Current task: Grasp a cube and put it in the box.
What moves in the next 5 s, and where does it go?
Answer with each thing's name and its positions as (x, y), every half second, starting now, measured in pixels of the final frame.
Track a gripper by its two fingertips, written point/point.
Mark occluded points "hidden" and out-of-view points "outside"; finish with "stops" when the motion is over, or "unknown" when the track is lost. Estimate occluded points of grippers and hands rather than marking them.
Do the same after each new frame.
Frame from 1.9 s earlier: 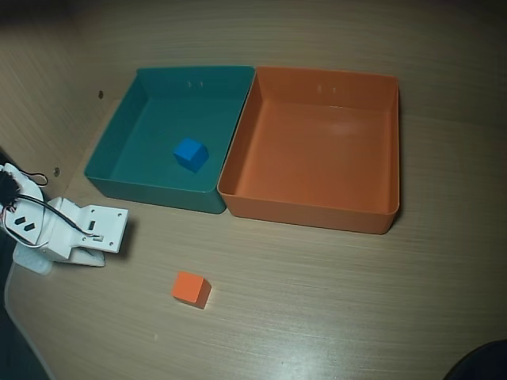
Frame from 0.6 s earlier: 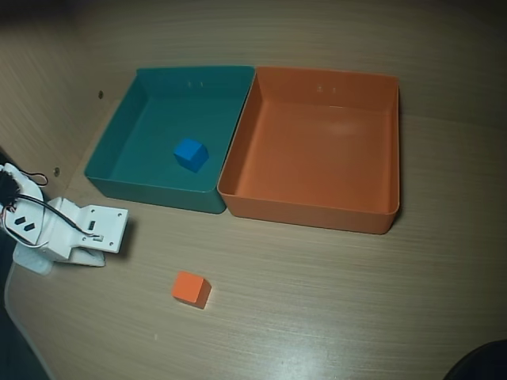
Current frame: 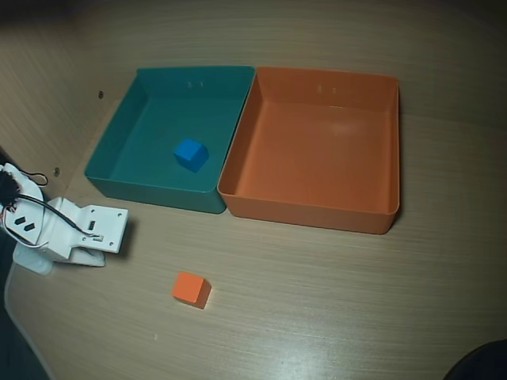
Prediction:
gripper: (104, 268)/(104, 268) (104, 268)/(104, 268) (104, 268)/(104, 268) (105, 267)/(105, 267) (105, 267)/(105, 267) (94, 252)/(94, 252) (89, 239)/(89, 238) (134, 249)/(134, 249) (163, 284)/(163, 284) (168, 290)/(168, 290) (171, 295)/(171, 295)

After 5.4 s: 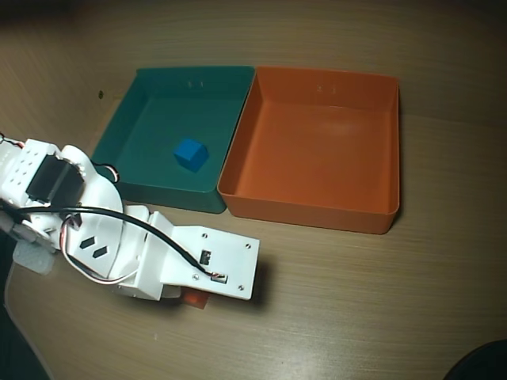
gripper: (180, 294)/(180, 294) (188, 299)/(188, 298) (188, 299)/(188, 299) (186, 302)/(205, 244) (184, 301)/(207, 231) (181, 311)/(205, 244) (184, 311)/(206, 246) (199, 314)/(218, 250) (202, 315)/(210, 292) (203, 316)/(210, 292) (203, 304)/(212, 276)

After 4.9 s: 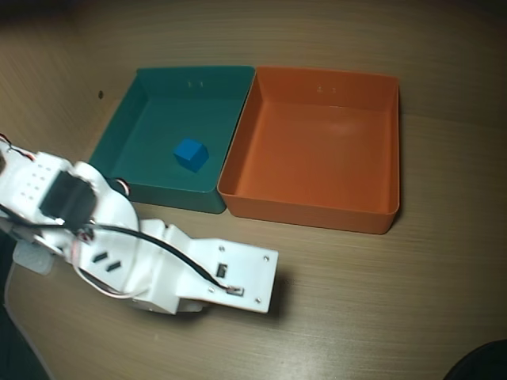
orange cube: hidden hidden (212, 147) (251, 153) (284, 157) (288, 158) (289, 161) stops
gripper: (205, 310)/(214, 283) (212, 232)/(217, 205) (234, 166)/(234, 141) (282, 152)/(276, 131) (301, 164)/(293, 146) (305, 161)/(296, 143) (300, 159)/(278, 113) (298, 159)/(276, 110) (305, 163)/(292, 136) (304, 162)/(304, 162) (304, 162)/(304, 162)

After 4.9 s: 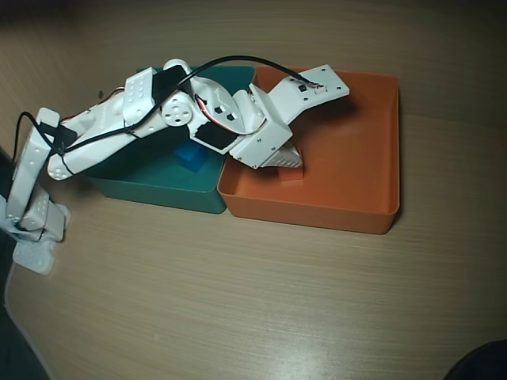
gripper: (304, 162)/(304, 162) (305, 147)/(305, 147) (247, 156)/(247, 156) (171, 194)/(171, 194) (159, 193)/(159, 193) stops

